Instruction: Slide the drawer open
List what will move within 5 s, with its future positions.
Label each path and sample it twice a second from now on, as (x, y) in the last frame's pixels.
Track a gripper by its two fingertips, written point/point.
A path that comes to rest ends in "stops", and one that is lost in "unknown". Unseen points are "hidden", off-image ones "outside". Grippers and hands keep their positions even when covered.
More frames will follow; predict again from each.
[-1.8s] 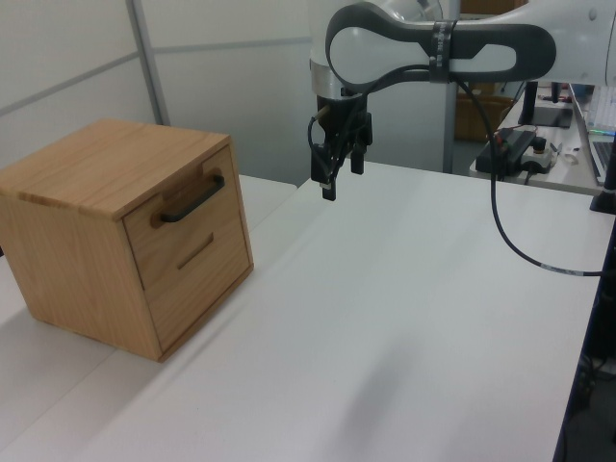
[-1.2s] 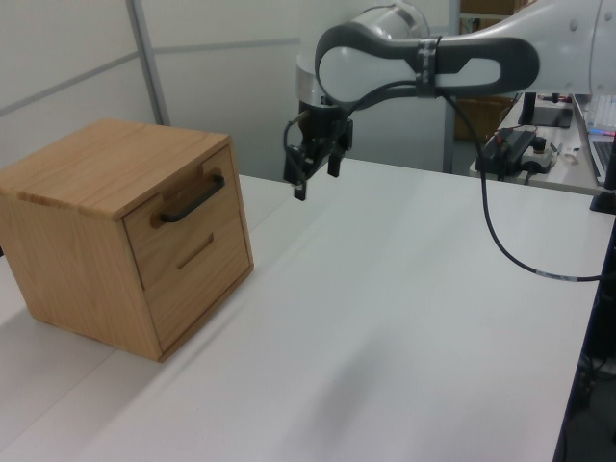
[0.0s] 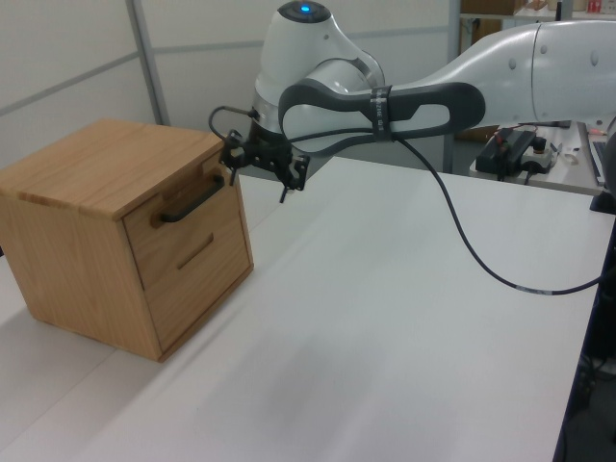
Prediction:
wooden drawer with black handle: (137, 202) (137, 202) (137, 202) (137, 202) (141, 203) (150, 206) (169, 210) (187, 216) (202, 220) (218, 225) (229, 229)
gripper: (281, 199)/(235, 183) (254, 206)/(212, 188) (238, 209)/(204, 192) (229, 213)/(199, 195) (220, 215)/(201, 203) (216, 213)/(213, 211) (242, 218)/(239, 216) (263, 223)/(259, 222) (283, 229)/(279, 227) (299, 233)/(296, 232) (316, 238)/(312, 236)

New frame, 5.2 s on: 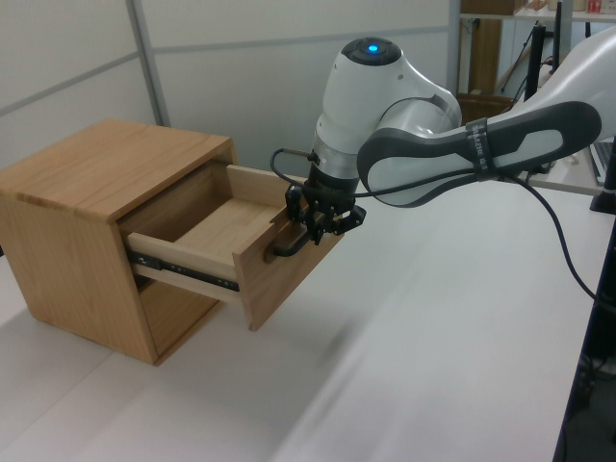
gripper: (317, 241)/(313, 239) (338, 245)/(310, 237) (351, 219)/(301, 203) (371, 208)/(320, 215) (371, 212)/(340, 239) (377, 204)/(356, 233) (378, 202)/(359, 232) (372, 194)/(351, 223) (375, 183)/(355, 212) (377, 176)/(356, 204) (377, 173)/(355, 201)

